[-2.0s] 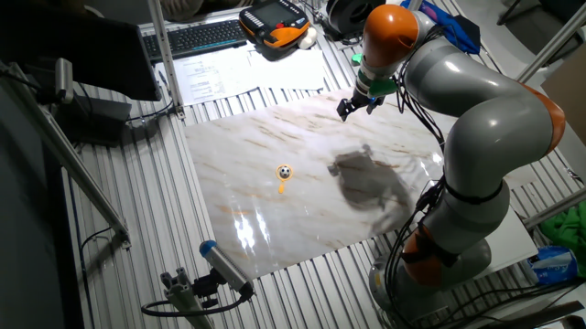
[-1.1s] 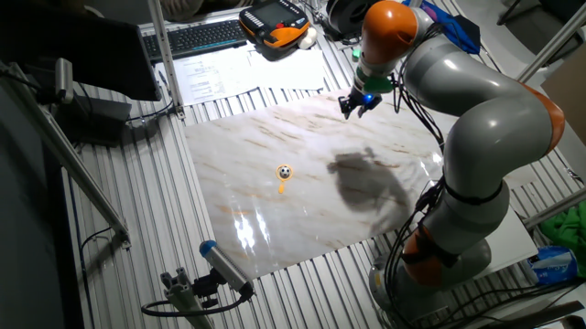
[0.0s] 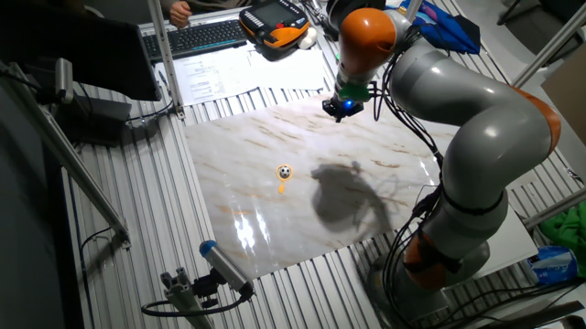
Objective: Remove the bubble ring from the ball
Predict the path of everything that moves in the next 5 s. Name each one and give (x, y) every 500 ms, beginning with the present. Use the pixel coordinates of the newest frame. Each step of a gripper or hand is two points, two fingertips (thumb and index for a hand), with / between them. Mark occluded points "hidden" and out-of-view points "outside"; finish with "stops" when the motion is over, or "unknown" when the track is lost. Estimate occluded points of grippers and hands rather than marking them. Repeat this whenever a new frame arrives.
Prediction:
gripper: (336, 120)/(336, 120) (335, 120)/(335, 120) (335, 120)/(335, 120) (334, 120)/(337, 120) (333, 121)/(336, 121) (321, 129)/(327, 130) (306, 136)/(315, 138) (292, 143)/(301, 145) stops

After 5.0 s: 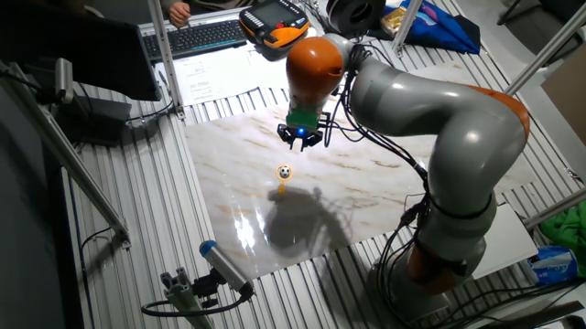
gripper: (292, 147)/(301, 148) (291, 148)/(300, 150) (284, 160)/(293, 162) (281, 168)/(289, 171) (280, 170)/(289, 173) (281, 171)/(289, 173) (281, 171)/(289, 173) (281, 171)/(289, 173) (278, 172)/(286, 173) (275, 172)/(286, 174) (272, 172)/(285, 176)

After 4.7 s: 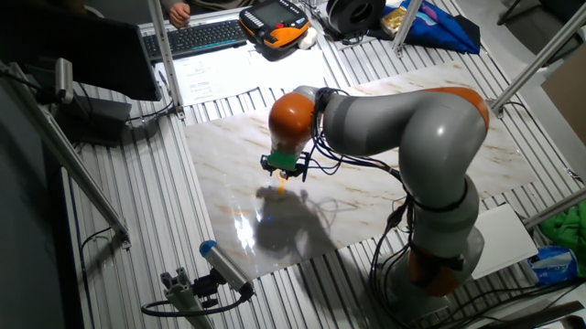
gripper: (273, 172)/(286, 176) (272, 174)/(285, 177) (273, 176)/(286, 179) (275, 179)/(287, 183) (276, 180)/(289, 184) (278, 182)/(286, 184) (278, 182)/(286, 184) (281, 183)/(284, 183) (281, 181)/(284, 182) (280, 179)/(284, 180) (282, 174)/(285, 175)

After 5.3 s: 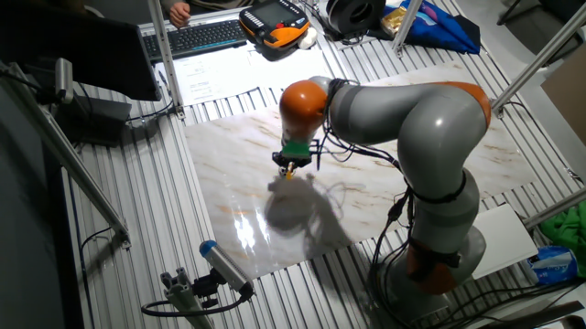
orange bubble ring: (288, 165) (299, 158) (307, 156) (311, 155) (316, 156) (320, 157) (321, 158) (321, 160) stops
human hand: (190, 12)/(186, 16) (190, 12)/(186, 16) (190, 12)/(186, 16) (190, 12)/(186, 16) (190, 12)/(186, 16) (190, 12)/(186, 16) (190, 12)/(186, 16) (196, 14)/(192, 19) (203, 16)/(199, 21) (210, 18)/(206, 23) (216, 18)/(213, 24)
gripper: (286, 170)/(290, 170) (296, 162)/(300, 162) (305, 161)/(308, 160) (311, 161)/(314, 160) (316, 161)/(320, 160) (320, 162)/(324, 162) (321, 163)/(324, 162) (321, 162)/(325, 162) (319, 162)/(327, 160) (310, 156)/(318, 155) (299, 154)/(307, 153)

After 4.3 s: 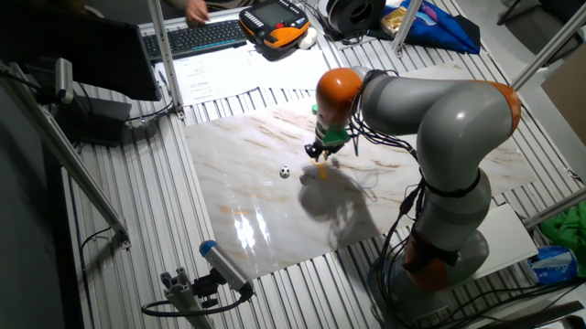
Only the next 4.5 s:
human hand: (208, 17)/(203, 23) (213, 18)/(210, 24) (219, 18)/(217, 25) stops
gripper: (315, 159)/(323, 158) (302, 154)/(310, 153) (295, 156)/(303, 155) (298, 155)/(306, 154) (311, 158)/(319, 157) (313, 158)/(320, 157) (313, 157)/(321, 157) (313, 157)/(321, 157) (314, 157)/(321, 157) (324, 149)/(332, 148)

